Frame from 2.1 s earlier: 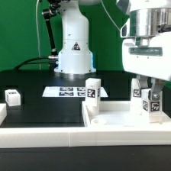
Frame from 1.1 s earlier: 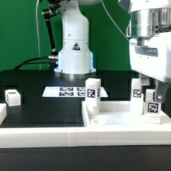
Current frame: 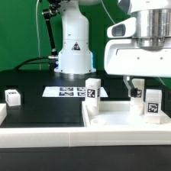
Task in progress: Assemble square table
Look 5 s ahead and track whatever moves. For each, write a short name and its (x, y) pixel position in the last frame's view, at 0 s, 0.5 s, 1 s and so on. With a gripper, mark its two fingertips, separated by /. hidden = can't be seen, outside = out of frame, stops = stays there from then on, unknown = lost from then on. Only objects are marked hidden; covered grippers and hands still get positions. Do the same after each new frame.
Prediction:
gripper: (136, 96)/(168, 99) (137, 96)/(169, 98) (144, 97)/(159, 97) (145, 97)/(158, 98) (147, 96)/(157, 99) (148, 96)/(155, 99) (153, 96)/(153, 98) (155, 96)/(153, 98) (154, 95)/(160, 99) (151, 96)/(167, 99) (138, 95)/(168, 98)

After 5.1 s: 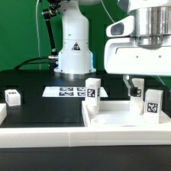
white table leg: (153, 108) (153, 108) (153, 108) (153, 108) (152, 108) (152, 108) (152, 108) (150, 108) (149, 108) stops
gripper: (137, 95)/(167, 98) (139, 96)/outside (146, 96)/(161, 97) (146, 96)/(158, 97) (147, 95)/(155, 97) (150, 95)/(153, 97) (149, 95)/(149, 97) (151, 94)/(150, 95) (150, 92)/(151, 95) (145, 85)/(156, 87) (142, 85)/(154, 88)

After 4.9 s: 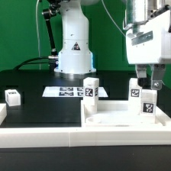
gripper: (143, 85)/(155, 88) (126, 82)/(150, 84) (120, 80)/(143, 80) (88, 81)/(115, 82) (68, 81)/(93, 83) (33, 80)/(63, 82) (25, 81)/(54, 83) (29, 81)/(55, 83) (28, 81)/(53, 84) (23, 81)/(50, 84) (15, 79)/(40, 79)

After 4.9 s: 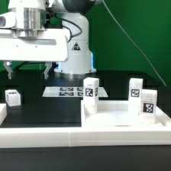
gripper: (15, 79)/(41, 79) (12, 78)/(37, 77) (11, 81)/(36, 78) (9, 82)/(34, 78) (2, 85)/(26, 83) (1, 87)/(25, 84) (1, 88)/(25, 85) (7, 93)/(31, 89) (7, 97)/(30, 93) (10, 99)/(33, 94) (3, 99)/(26, 94)

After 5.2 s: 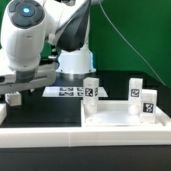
white table leg: (13, 98) (14, 98) (15, 98) (18, 98) (21, 96) (26, 90) (31, 82) (38, 83) (48, 85) (59, 85) (70, 85)
gripper: (3, 99)/(26, 94) (2, 100)/(25, 95) (3, 102)/(25, 97) (10, 101)/(20, 98) (19, 98)/(29, 96) (22, 88)/(34, 87) (25, 83)/(37, 83) (26, 86)/(39, 87) (35, 82)/(49, 84) (47, 82)/(61, 84) (65, 80)/(80, 81)

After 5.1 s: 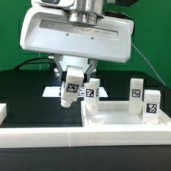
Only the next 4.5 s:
white table leg: (72, 85) (87, 90) (95, 91) (97, 90) (98, 90) (101, 92) (101, 94) (101, 96) (100, 99) (100, 103)
gripper: (65, 80)/(80, 82) (74, 84)/(89, 85) (88, 84)/(103, 85) (92, 83)/(107, 84) (91, 82)/(106, 82) (95, 83)/(110, 84) (95, 85)/(110, 86) (94, 87)/(108, 88) (93, 88)/(107, 89) (93, 94)/(108, 95)

